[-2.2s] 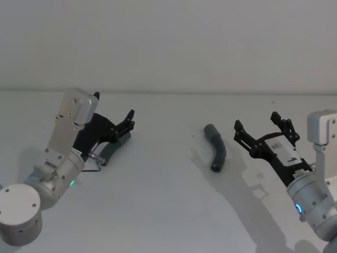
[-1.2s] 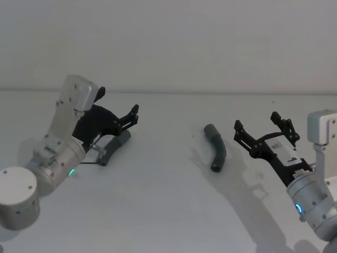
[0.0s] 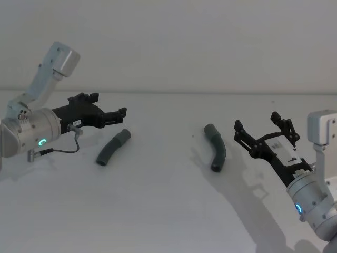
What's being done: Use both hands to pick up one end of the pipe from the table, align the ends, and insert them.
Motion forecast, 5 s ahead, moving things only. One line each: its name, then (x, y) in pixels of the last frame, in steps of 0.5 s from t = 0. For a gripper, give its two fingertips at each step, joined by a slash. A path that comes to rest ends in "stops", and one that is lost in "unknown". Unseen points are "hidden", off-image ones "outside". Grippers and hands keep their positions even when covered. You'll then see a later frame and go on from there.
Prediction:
robot's left gripper: (98, 94)/(125, 110) (103, 101)/(129, 117) (106, 106)/(132, 123) (106, 113)/(132, 129) (103, 121)/(129, 136) (104, 122)/(129, 138) (107, 121)/(132, 137) (107, 126)/(132, 142) (105, 127)/(130, 144) (105, 128)/(130, 144) (108, 129)/(130, 143)

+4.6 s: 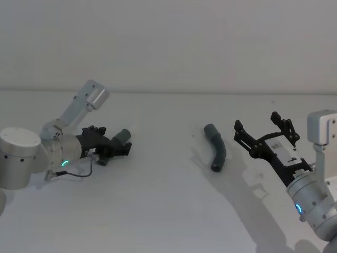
robot's left gripper: (106, 128)/(130, 144) (109, 129)/(129, 143) (114, 133)/(124, 139) stops
robot's right gripper: (238, 123)/(273, 114) (238, 123)/(273, 114) (238, 123)/(273, 114) (238, 123)/(273, 114) (237, 123)/(272, 114) (229, 127)/(262, 118) (216, 135)/(247, 127) (208, 139)/(237, 132) (204, 142)/(232, 135) (200, 146)/(228, 138) (198, 147)/(226, 140)

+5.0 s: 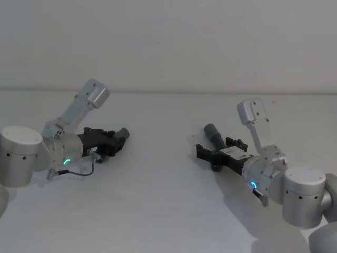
gray hose with white connector: (114, 142) (114, 142) (114, 142) (115, 141) (118, 130) (121, 121) (117, 121) (121, 127) (124, 134) (125, 139) (127, 139)
gray corrugated hose: (217, 147) (215, 147) (211, 146) (211, 144) (212, 130) (214, 114) (214, 119) (208, 136) (203, 150) (202, 153) (201, 154)
robot's left gripper: (115, 133)/(123, 139) (115, 133)/(123, 139) (115, 133)/(123, 139) (115, 133)/(124, 138) (120, 120)/(129, 127) (124, 111)/(132, 119) (122, 111)/(128, 120) (123, 116)/(127, 126) (129, 124)/(132, 136) (131, 130)/(133, 142) (132, 130)/(133, 143)
robot's right gripper: (198, 147)/(226, 140) (202, 146)/(220, 141) (207, 145)/(215, 143) (207, 145)/(215, 143) (208, 130)/(216, 128) (212, 114)/(220, 110) (210, 120)/(217, 114) (205, 141)/(210, 133) (201, 153)/(205, 144) (200, 155)/(204, 147) (199, 157)/(204, 149)

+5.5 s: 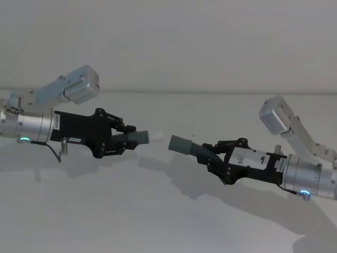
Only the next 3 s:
gray hose with white connector: (129, 139) (132, 140) (133, 140) (134, 142) (136, 143) (135, 146) (132, 150)
robot's left gripper: (136, 130)/(137, 143) (138, 131)/(139, 143) (140, 131)/(141, 144) (140, 135)/(142, 147) (143, 134)/(144, 146) (143, 137)/(144, 150) (139, 143)/(139, 156)

